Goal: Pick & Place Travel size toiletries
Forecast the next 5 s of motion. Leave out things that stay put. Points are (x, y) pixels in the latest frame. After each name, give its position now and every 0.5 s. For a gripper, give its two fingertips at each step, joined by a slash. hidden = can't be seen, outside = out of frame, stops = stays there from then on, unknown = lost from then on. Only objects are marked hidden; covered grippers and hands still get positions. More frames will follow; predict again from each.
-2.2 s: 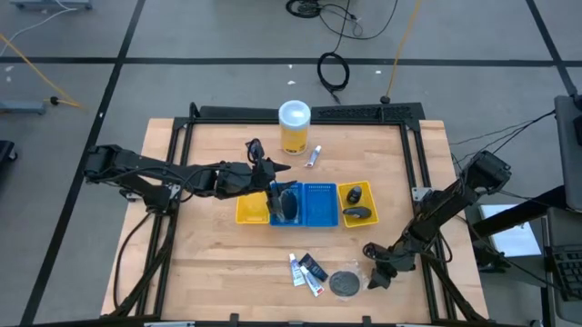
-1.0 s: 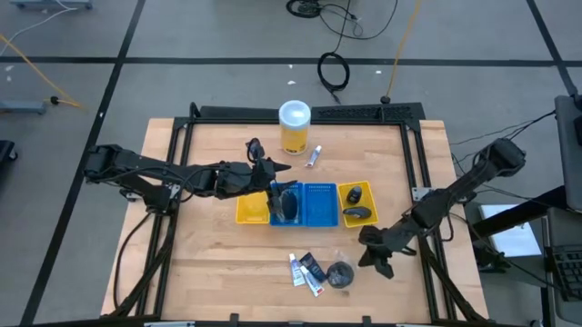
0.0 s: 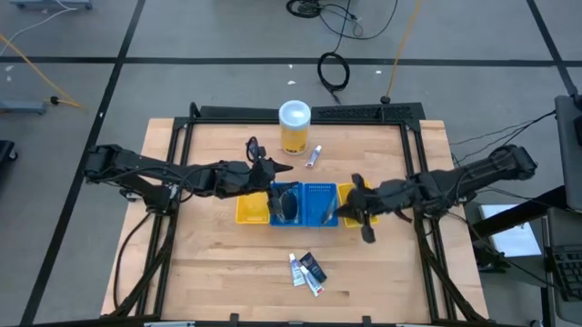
dark round item in clear wrapper: (329, 211) (316, 182) (304, 172) (297, 168) (295, 168) (294, 170) (289, 181) (285, 192) (283, 196) (283, 200) (283, 203)
robot's left gripper: (295, 168)/(299, 181) (299, 174)/(301, 188) (298, 168)/(302, 182) (298, 159)/(304, 171) (300, 165)/(300, 166) (295, 171)/(295, 172) (289, 186)/(289, 187) (284, 193)/(284, 194) (284, 198)/(285, 199) (282, 195)/(286, 198) (280, 188)/(285, 196)
robot's right gripper: (333, 214)/(333, 214) (323, 178)/(323, 178) (309, 159)/(309, 159) (305, 162)/(305, 162) (305, 164)/(305, 164) (306, 166)/(307, 162) (309, 168)/(311, 159) (316, 175)/(317, 167) stops

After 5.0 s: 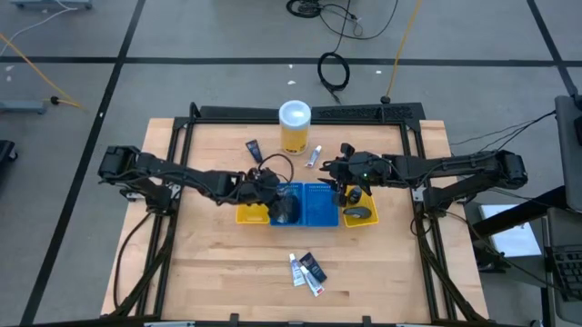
dark navy tube: (256, 152) hidden hidden hidden hidden hidden hidden hidden (265, 141) (281, 152) (295, 170)
robot's left gripper: (280, 188)/(285, 196) (264, 166)/(270, 170) (255, 153)/(265, 156) (254, 154)/(265, 155) (252, 156)/(263, 156) (251, 160)/(262, 161) (253, 159)/(258, 160) (251, 159)/(256, 160) (258, 152)/(262, 154) (274, 162)/(278, 166) (288, 177)/(290, 182)

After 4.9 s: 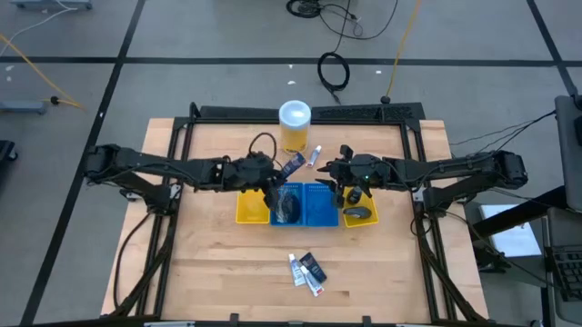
dark navy tube: (292, 166) (308, 186) (315, 197) (319, 204) (320, 209) stops
robot's left gripper: (283, 174)/(286, 179) (303, 193)/(306, 198) (314, 201)/(316, 207) (314, 201)/(317, 208) (315, 199)/(318, 209) (308, 212)/(309, 224) (301, 243)/(296, 256) (296, 253)/(291, 265) stops

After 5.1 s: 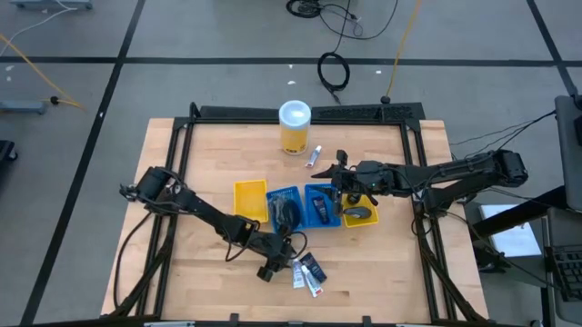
white and pale blue tube: (297, 272) (296, 271) (296, 271) (296, 271) (296, 271) (296, 271) (296, 271) (295, 271) (293, 272) (288, 277) (295, 288)
robot's left gripper: (296, 255)/(290, 267) (297, 256)/(294, 263) (300, 255)/(298, 262) (298, 257)/(299, 266) (301, 260)/(306, 266) (297, 259)/(304, 264) (294, 254)/(302, 259) (294, 251)/(302, 255) (293, 254)/(301, 258) (295, 256)/(296, 256) (294, 260)/(294, 261)
robot's right gripper: (310, 185)/(312, 176) (310, 185)/(312, 176) (310, 185)/(312, 176) (310, 186)/(312, 177) (328, 190)/(330, 182) (349, 190)/(350, 183) stops

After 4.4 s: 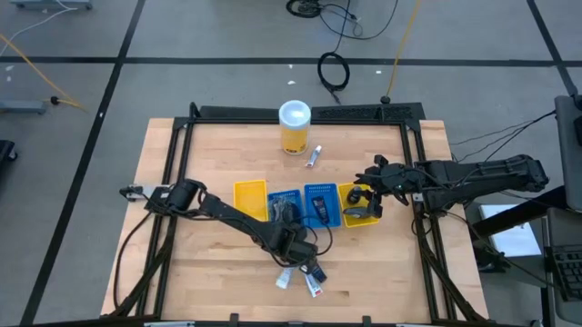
white and pale blue tube: (286, 274) (294, 286) (301, 297) (306, 303) stops
white toothpaste tube with red mark: (312, 282) (313, 282) (313, 282) (313, 282) (313, 283) (312, 284) (313, 283) (314, 282) (308, 262) (278, 221) (257, 202)
robot's left gripper: (294, 255)/(296, 257) (295, 257)/(295, 257) (296, 267)/(296, 267) (301, 265)/(299, 274) (307, 268)/(304, 277) (304, 268)/(301, 277) (303, 273)/(301, 279) (303, 275)/(302, 277) (295, 258)/(294, 261) (263, 217)/(263, 220) (238, 207)/(239, 209)

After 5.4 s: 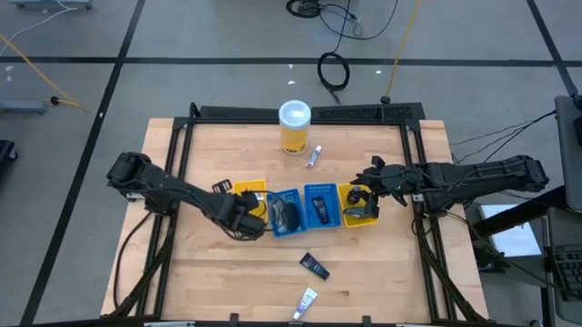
robot's left gripper: (235, 204)/(236, 206) (234, 203)/(236, 207) (232, 200)/(236, 209) (254, 214)/(257, 224) (277, 229)/(278, 239) (278, 225)/(280, 235) stops
robot's right gripper: (349, 191)/(350, 183) (349, 191)/(350, 183) (349, 191)/(350, 183) (349, 191)/(350, 183) (345, 226)/(343, 218) (340, 262)/(337, 254) (331, 278)/(330, 269) (327, 283)/(327, 274) (325, 280)/(327, 271) (322, 275)/(324, 268) (321, 278)/(324, 270)

